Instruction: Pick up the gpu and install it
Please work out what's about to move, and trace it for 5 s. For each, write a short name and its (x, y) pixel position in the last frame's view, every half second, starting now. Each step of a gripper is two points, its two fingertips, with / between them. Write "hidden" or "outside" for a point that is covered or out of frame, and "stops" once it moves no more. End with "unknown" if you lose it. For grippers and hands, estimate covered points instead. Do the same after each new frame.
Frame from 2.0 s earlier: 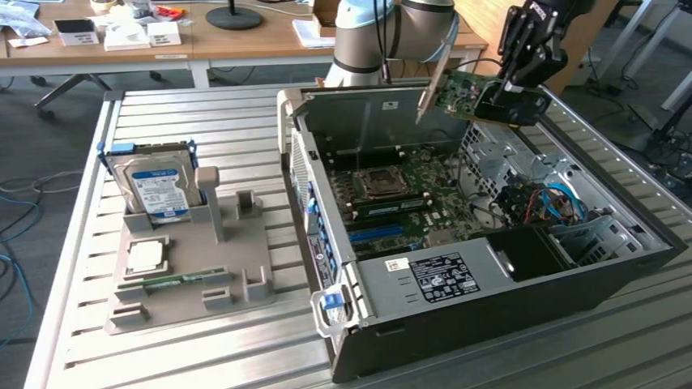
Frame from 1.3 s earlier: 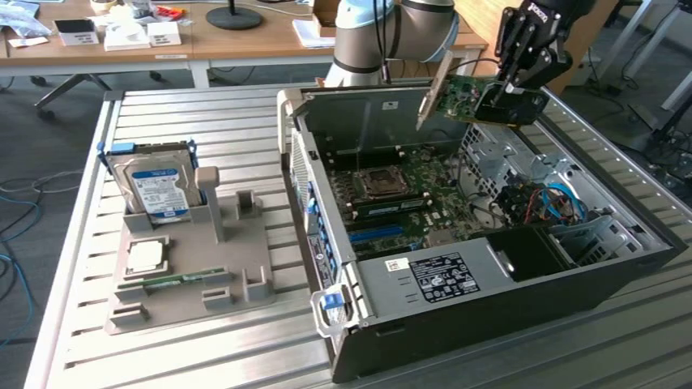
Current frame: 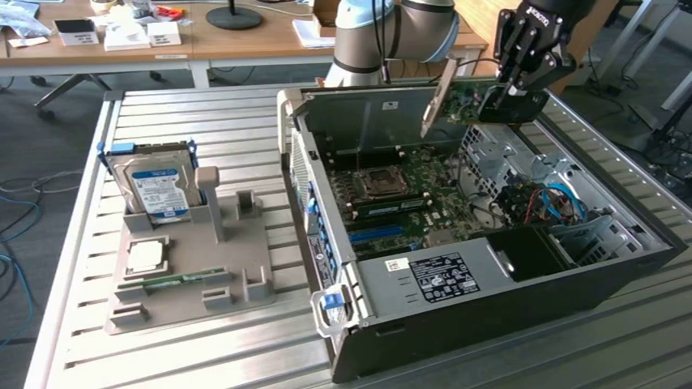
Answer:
green graphics card: (484, 100) (484, 101) (483, 104) (481, 107) (475, 110) (472, 111) (471, 112) (466, 113) (464, 113) stops
gripper: (497, 97)/(502, 105) (497, 99)/(503, 107) (495, 101)/(501, 109) (491, 105)/(496, 113) (484, 107)/(489, 115) (483, 107)/(489, 115) (481, 108)/(487, 116) (475, 109)/(480, 117) stops

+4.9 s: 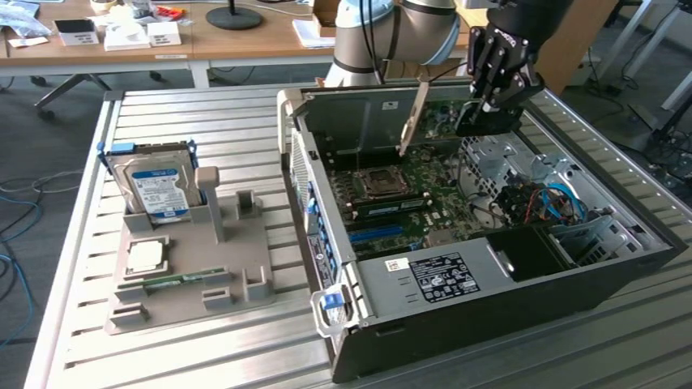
green graphics card: (462, 117) (462, 118) (461, 118) (461, 120) (459, 124) (458, 128) (457, 130) (457, 130) (456, 132) (454, 136) (453, 139)
gripper: (473, 113)/(478, 121) (472, 114)/(478, 122) (472, 114)/(478, 122) (472, 115)/(477, 123) (470, 119)/(476, 127) (469, 123)/(474, 132) (468, 124)/(473, 133) (468, 125)/(473, 133) (467, 126)/(472, 135) (466, 130)/(471, 139) (465, 133)/(470, 141)

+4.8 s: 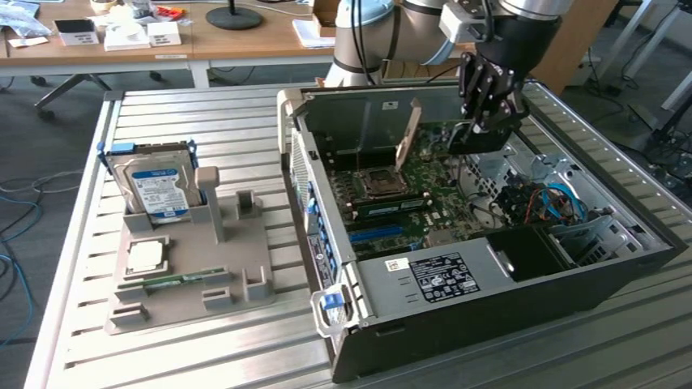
green graphics card: (453, 138) (452, 139) (452, 141) (451, 142) (449, 143) (447, 145) (445, 146) (444, 147) stops
gripper: (465, 132)/(470, 140) (465, 133)/(470, 141) (465, 133)/(470, 141) (463, 137)/(468, 145) (461, 141)/(466, 150) (461, 142)/(466, 150) (459, 142)/(464, 150) (455, 143)/(459, 151) stops

